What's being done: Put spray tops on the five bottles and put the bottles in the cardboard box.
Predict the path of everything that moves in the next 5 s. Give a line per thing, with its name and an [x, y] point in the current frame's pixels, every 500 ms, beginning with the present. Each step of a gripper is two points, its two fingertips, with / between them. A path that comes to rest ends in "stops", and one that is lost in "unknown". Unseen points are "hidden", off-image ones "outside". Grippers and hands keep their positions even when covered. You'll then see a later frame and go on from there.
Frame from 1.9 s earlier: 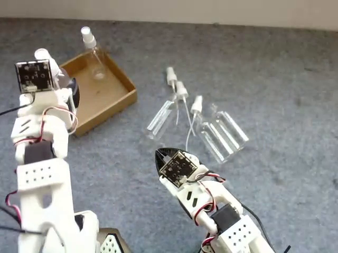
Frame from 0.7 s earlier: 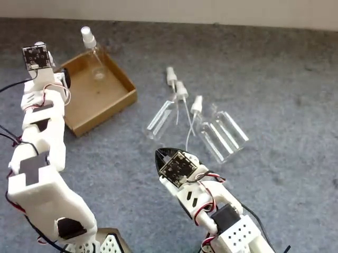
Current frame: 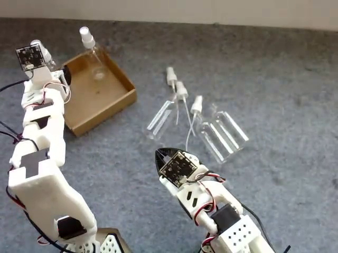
clear plastic bottle: [161, 119] [161, 119] [161, 119] [161, 119] [161, 119] [161, 119] [161, 119] [161, 119] [160, 117] [163, 95] [164, 75]
left gripper: [48, 70]/[66, 65] [48, 71]/[72, 65] [47, 74]/[73, 69] [46, 81]/[73, 77] [71, 94]/[98, 95] [123, 110]/[148, 117] [148, 114]/[169, 125] [152, 117]/[173, 127] [153, 116]/[170, 125] [157, 93]/[174, 101] [160, 71]/[178, 79]
right gripper: [156, 151]/[158, 149] [156, 151]/[158, 149] [156, 151]/[158, 149] [162, 147]/[164, 146] [189, 138]/[192, 136] [223, 131]/[226, 130] [234, 130]/[237, 130] stops

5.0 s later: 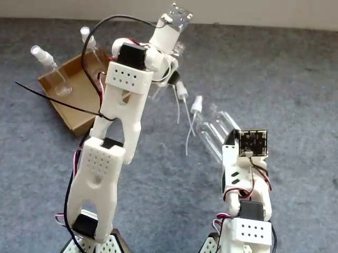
clear plastic bottle: [164, 75] [153, 96] [140, 116] [127, 137] [119, 149] [116, 147] [107, 144] [104, 143] [105, 144] [120, 152] [142, 163]
white spray top with tube: [193, 118] [193, 118] [193, 118] [193, 118] [193, 118] [193, 118] [193, 118] [195, 118] [196, 120] [198, 111] [203, 87]
left gripper: [160, 71]/[178, 79] [147, 90]/[170, 101] [135, 109]/[158, 120] [124, 128]/[146, 138] [117, 139]/[140, 148] [112, 137]/[138, 144] [103, 135]/[129, 139] [99, 134]/[125, 138] [100, 135]/[126, 139] [119, 140]/[145, 149] [143, 150]/[164, 165]
right gripper: [233, 130]/[237, 129] [231, 137]/[234, 137] [231, 131]/[234, 130] [231, 124]/[234, 124] [222, 121]/[229, 120] [205, 117]/[217, 115] [195, 106]/[210, 104] [189, 106]/[204, 106] [192, 109]/[201, 109] [194, 99]/[203, 99] [201, 70]/[211, 70]

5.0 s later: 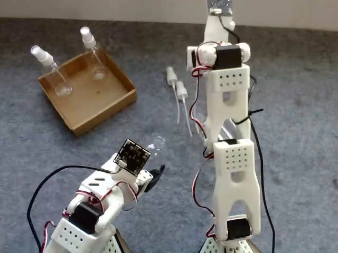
clear plastic bottle: [142, 163] [155, 168] [167, 173] [180, 178] [180, 178] [180, 178] [179, 176] [178, 173] [177, 170] [172, 166] [168, 159]
white spray top with tube: [203, 87] [213, 94] [224, 101] [234, 108] [224, 101] [215, 100] [206, 99] [205, 94] [203, 92] [198, 97] [192, 107]
left gripper: [143, 150]/[164, 165] [153, 155]/[176, 172] [163, 160]/[187, 179] [174, 165]/[199, 186] [174, 165]/[199, 186] [174, 165]/[199, 186] [173, 164]/[198, 184] [170, 163]/[197, 181] [168, 162]/[196, 179] [164, 158]/[192, 173] [160, 153]/[189, 166]
right gripper: [201, 70]/[211, 70] [210, 73]/[223, 73] [220, 75]/[236, 75] [229, 77]/[248, 78] [219, 73]/[237, 74] [210, 73]/[228, 74] [201, 71]/[220, 72] [201, 67]/[220, 67] [199, 64]/[217, 65] [195, 68]/[212, 69] [188, 81]/[205, 81]

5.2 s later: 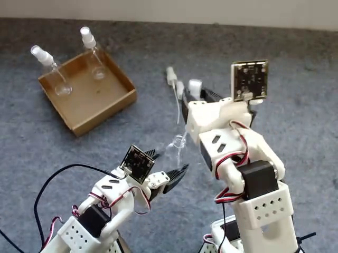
clear plastic bottle: [167, 158] [167, 158] [166, 158] [163, 155] [158, 150] [154, 144] [142, 133] [126, 119] [125, 117] [122, 114] [116, 108]
white spray top with tube: [189, 112] [182, 123] [176, 133] [171, 133] [166, 127] [160, 120] [146, 109] [126, 94] [125, 93] [120, 90] [109, 87]
left gripper: [159, 151]/[189, 164] [158, 151]/[187, 166] [157, 151]/[186, 167] [153, 148]/[183, 164] [148, 143]/[177, 157] [142, 137]/[171, 149] [130, 126]/[161, 133] [114, 110]/[148, 112] [113, 109]/[148, 110] [108, 107]/[144, 107] [99, 102]/[137, 100]
right gripper: [185, 88]/[201, 88] [178, 105]/[194, 103] [170, 121]/[186, 119] [168, 130]/[181, 128] [169, 134]/[178, 132] [170, 138]/[175, 136] [166, 136]/[170, 135] [160, 130]/[163, 129] [161, 130]/[164, 128] [162, 134]/[165, 131] [161, 136]/[163, 134]

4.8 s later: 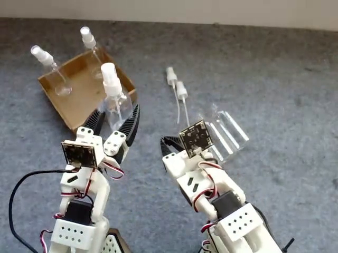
clear plastic bottle: [118, 111] [112, 103] [123, 106] [140, 114] [152, 120] [155, 121] [154, 120] [95, 103] [64, 84] [75, 74] [93, 73]
white spray top with tube: [114, 87] [103, 86] [112, 89] [132, 98] [145, 104] [144, 109] [135, 114] [76, 104] [48, 77] [63, 60] [84, 56]
left gripper: [102, 105]/[139, 104] [93, 98]/[134, 93] [102, 100]/[144, 96] [121, 106]/[164, 107] [134, 110]/[177, 116] [136, 112]/[178, 118] [131, 112]/[174, 115] [73, 98]/[114, 92] [46, 81]/[83, 70] [60, 71]/[94, 63] [81, 67]/[109, 64]
right gripper: [161, 139]/[164, 137] [160, 132]/[163, 131] [161, 121]/[163, 119] [142, 142]/[145, 139] [140, 146]/[143, 143] [145, 142]/[148, 140] [152, 137]/[155, 135] [151, 137]/[154, 135] [149, 138]/[151, 137] stops

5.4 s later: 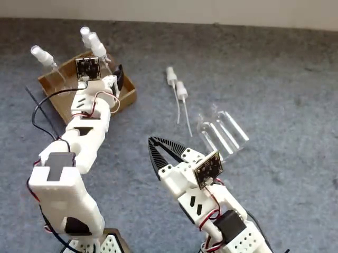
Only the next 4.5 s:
clear plastic bottle: [107, 72] [117, 74] [121, 76] [120, 83] [120, 80] [118, 84] stops
white spray top with tube: [100, 52] [114, 54] [120, 57] [116, 65] [115, 61] [110, 64] [111, 65] stops
left gripper: [97, 64]/[121, 64] [108, 68]/[131, 71] [112, 70]/[136, 73] [109, 73]/[137, 78] [105, 75]/[135, 78] [101, 80]/[132, 83] [96, 87]/[128, 90] [108, 97]/[140, 104] [131, 109]/[162, 123] [154, 115]/[183, 134]
right gripper: [148, 139]/[151, 137] [148, 139]/[151, 137] [148, 139]/[151, 137] [148, 139]/[151, 137] [148, 139]/[151, 137] [151, 137]/[154, 135] [166, 128]/[169, 127] [199, 126]/[202, 125] [245, 129]/[248, 128] [273, 150]/[276, 150]

